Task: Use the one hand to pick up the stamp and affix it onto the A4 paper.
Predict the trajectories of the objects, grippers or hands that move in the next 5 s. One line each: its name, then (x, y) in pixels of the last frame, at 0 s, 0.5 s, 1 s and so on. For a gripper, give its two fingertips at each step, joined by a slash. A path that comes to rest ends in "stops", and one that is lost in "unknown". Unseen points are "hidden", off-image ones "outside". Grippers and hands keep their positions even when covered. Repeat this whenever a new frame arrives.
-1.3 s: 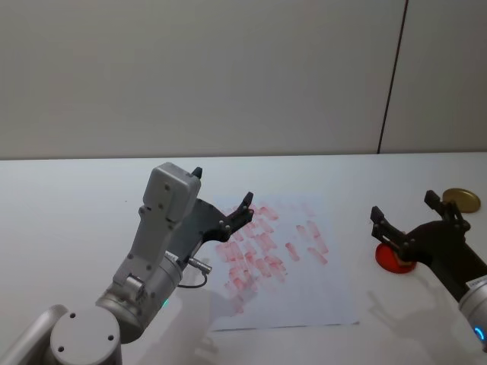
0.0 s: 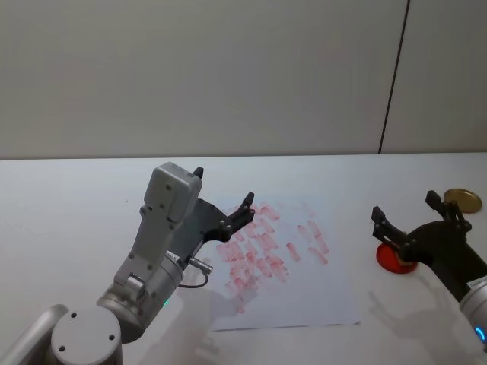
wooden stamp block: (402, 249) (402, 249) (402, 249) (402, 249) (402, 249) (404, 248) (407, 249) (407, 248) (408, 242) (387, 219) (357, 235)
robot's right gripper: (374, 214)/(424, 198) (379, 218)/(429, 203) (393, 228)/(442, 217) (394, 234)/(441, 226) (389, 242)/(432, 235) (392, 244)/(414, 240) (397, 246)/(407, 244) (398, 252)/(409, 250) (399, 244)/(409, 242) (377, 212)/(388, 209) (345, 230)/(355, 227)

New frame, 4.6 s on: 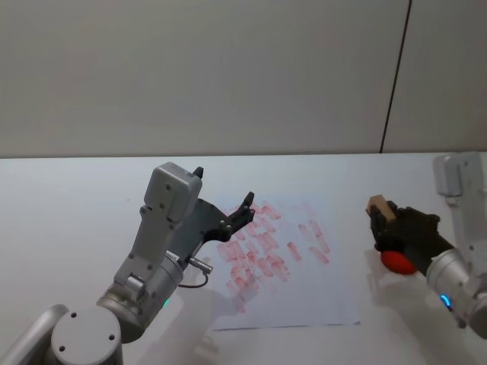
wooden stamp block: (381, 214) (351, 240) (328, 257) (318, 257) (318, 258) (323, 254) (335, 227) (369, 200) (402, 216) (415, 230) (405, 237)
white paper with red marks: (278, 261) (278, 261) (273, 261) (265, 260) (266, 260) (269, 255) stops
robot's right gripper: (371, 212)/(381, 209) (338, 239)/(348, 236) (319, 255)/(329, 252) (310, 259)/(320, 256) (310, 265)/(320, 263) (313, 260)/(323, 257) (320, 225)/(331, 223) (367, 196)/(378, 194) (407, 216)/(419, 215) (407, 232)/(418, 231) (394, 239)/(405, 238)

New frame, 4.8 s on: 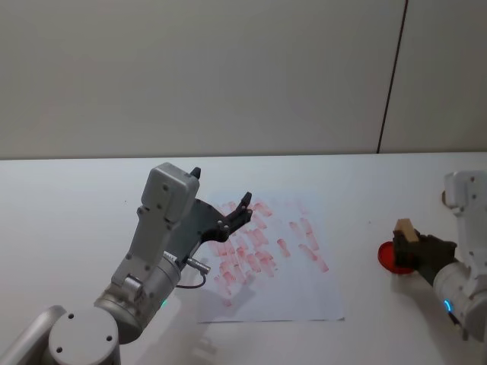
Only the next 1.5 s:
wooden stamp block: (406, 236) (404, 240) (401, 245) (400, 247)
robot's right gripper: (398, 236)/(408, 235) (386, 244)/(411, 241) (387, 233)/(434, 228) (406, 221)/(457, 213)

